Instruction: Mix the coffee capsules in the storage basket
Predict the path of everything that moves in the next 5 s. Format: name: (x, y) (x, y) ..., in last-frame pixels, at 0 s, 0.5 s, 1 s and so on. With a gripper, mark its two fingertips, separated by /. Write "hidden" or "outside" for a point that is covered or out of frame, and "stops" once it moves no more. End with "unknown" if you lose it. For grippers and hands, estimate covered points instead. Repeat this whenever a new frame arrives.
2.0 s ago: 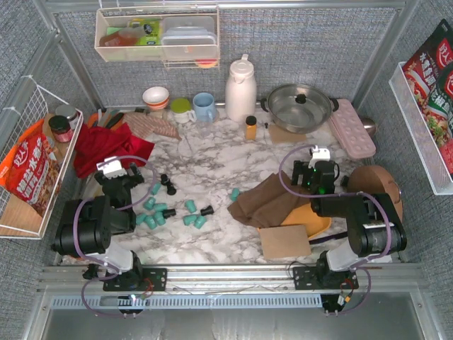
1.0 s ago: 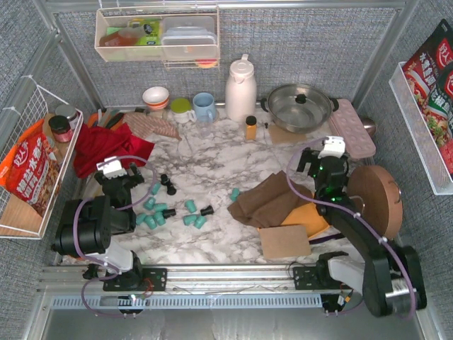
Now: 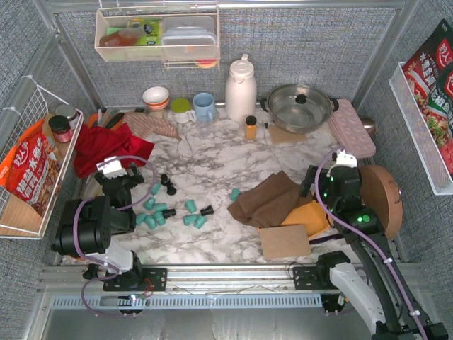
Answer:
tan cardboard sheet: (285, 242) (285, 242) (285, 242) (285, 242) (285, 242) (285, 242) (285, 242) (280, 239) (275, 222) (282, 219) (280, 216)
robot's left gripper: (112, 172)/(134, 165) (111, 172)/(134, 165) (97, 148)/(119, 134) (103, 163)/(123, 147) (102, 167)/(122, 151) (103, 167)/(123, 151) (103, 168)/(123, 151) (106, 167)/(126, 151) (127, 160)/(147, 148) (155, 150)/(176, 142) (191, 150)/(213, 156)
robot's right gripper: (303, 183)/(328, 188) (292, 184)/(313, 185) (268, 190)/(285, 183) (233, 218)/(238, 200) (240, 226)/(240, 213) (245, 225)/(245, 214) (246, 228)/(245, 214) (243, 210)/(243, 210) (253, 183)/(253, 183) (266, 152)/(266, 152) (265, 135)/(265, 135)

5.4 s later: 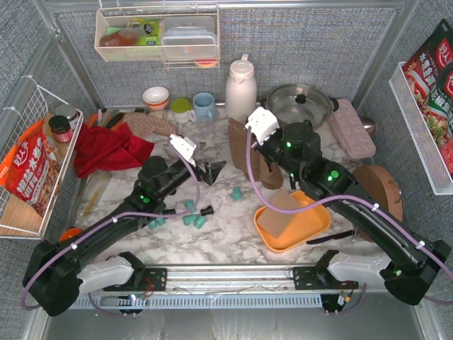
brown cloth: (253, 154) (237, 155) (236, 161) (221, 136) (181, 115) (152, 113) (149, 126) (148, 130) stops
teal coffee capsule: (237, 193) (235, 193) hidden hidden hidden (196, 169) stops
robot's left gripper: (206, 144)/(226, 160) (218, 142)/(235, 162) (222, 143)/(222, 143) (198, 86)/(198, 86) (146, 54)/(146, 54) (116, 75)/(116, 75) (118, 106)/(118, 106) (113, 111)/(135, 101) (124, 114)/(149, 106) (151, 149)/(175, 150) (149, 147)/(173, 149)
robot's right gripper: (260, 134)/(260, 134) (246, 136)/(246, 136) (240, 135)/(240, 135) (248, 132)/(266, 117) (259, 150)/(278, 135) (264, 168)/(282, 156) (268, 180)/(288, 174) (270, 190)/(290, 185) (269, 192)/(290, 189) (275, 192)/(296, 196) (272, 189)/(291, 196)

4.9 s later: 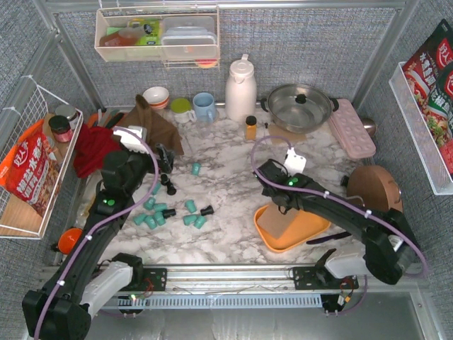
tan cardboard sheet: (279, 214) (280, 215) (280, 216) (279, 215) (281, 208) (286, 202) hidden (323, 147) (322, 159) stops
robot's left gripper: (150, 147)/(175, 149) (148, 147)/(173, 149) (149, 147)/(173, 149) (148, 146)/(173, 148) (148, 146)/(172, 148) (146, 146)/(171, 148) (145, 147)/(170, 149) (143, 146)/(169, 148) stops
robot's right gripper: (273, 189)/(292, 196) (276, 190)/(289, 194) (278, 192)/(289, 195) (283, 193)/(284, 193) (287, 188)/(287, 188) (300, 165)/(300, 165) (322, 129)/(322, 129) (318, 133)/(318, 133) (309, 134)/(326, 128) (301, 141)/(321, 135) (278, 190)/(279, 170)

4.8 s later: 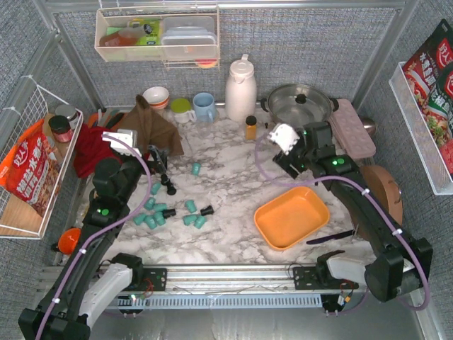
orange storage basket: (292, 218) (292, 218) (292, 218) (292, 218) (287, 220) (283, 200) (274, 177) (281, 172) (285, 171) stops
robot's left gripper: (142, 146)/(167, 147) (141, 145)/(166, 147) (141, 145)/(166, 147) (141, 145)/(166, 147) (140, 145)/(166, 147) (140, 145)/(166, 147) (140, 145)/(166, 147) (141, 146)/(167, 148) (142, 146)/(167, 148) (142, 147)/(168, 148) (150, 153)/(174, 153)
robot's right gripper: (284, 165)/(296, 149) (282, 199)/(279, 180) (278, 202)/(274, 188) (274, 204)/(271, 198) (273, 201)/(273, 200) (273, 181)/(273, 181) (267, 156)/(267, 156) (276, 152)/(276, 152) (280, 154)/(279, 147) (276, 152)/(279, 129) (276, 158)/(297, 140)

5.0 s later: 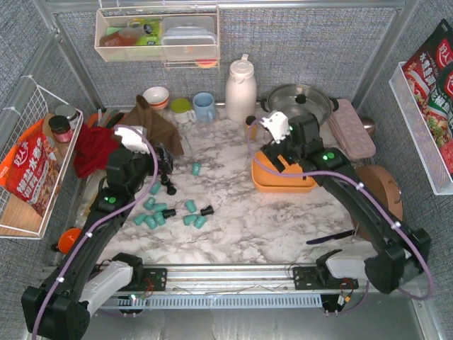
orange storage basket: (285, 171) (285, 171) (285, 171) (285, 171) (277, 168) (268, 165) (262, 164) (260, 164) stops
robot's left gripper: (149, 153)/(174, 153) (181, 195)/(203, 196) (196, 216)/(215, 217) (198, 219)/(218, 220) (194, 217)/(213, 217) (192, 218)/(212, 218) (191, 218)/(210, 218) (189, 219)/(208, 219) (188, 220)/(208, 219) (192, 223)/(209, 224) (192, 222)/(209, 225)
robot's right gripper: (276, 157)/(297, 139) (280, 179)/(305, 172) (291, 183)/(317, 185) (305, 177)/(328, 186) (300, 167)/(320, 175) (291, 165)/(303, 169) (286, 155)/(294, 156) (284, 162)/(290, 165) (282, 154)/(287, 157) (286, 152)/(303, 157) (292, 163)/(309, 165)

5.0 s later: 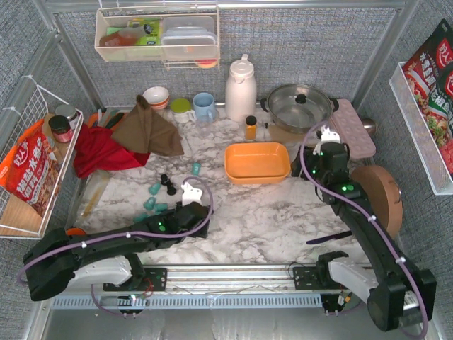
teal coffee capsule: hidden hidden hidden hidden (229, 199) hidden hidden (261, 180) (263, 179) hidden (251, 174)
robot's left gripper: (193, 222)/(209, 225) (193, 224)/(207, 227) (197, 223)/(205, 225) (207, 221)/(214, 224) (232, 196)/(237, 202) (256, 182)/(261, 189) (260, 181)/(264, 188) (262, 180)/(266, 187) (255, 174)/(268, 197) (218, 177)/(239, 190) (196, 199)/(218, 208)
robot's right gripper: (292, 163)/(309, 165) (291, 168)/(306, 168) (287, 171)/(302, 170) (283, 172)/(298, 171) (269, 178)/(284, 175) (257, 181)/(271, 177) (257, 182)/(269, 177) (257, 183)/(265, 180) (259, 182)/(266, 179) (262, 169)/(271, 168) (255, 164)/(273, 161)

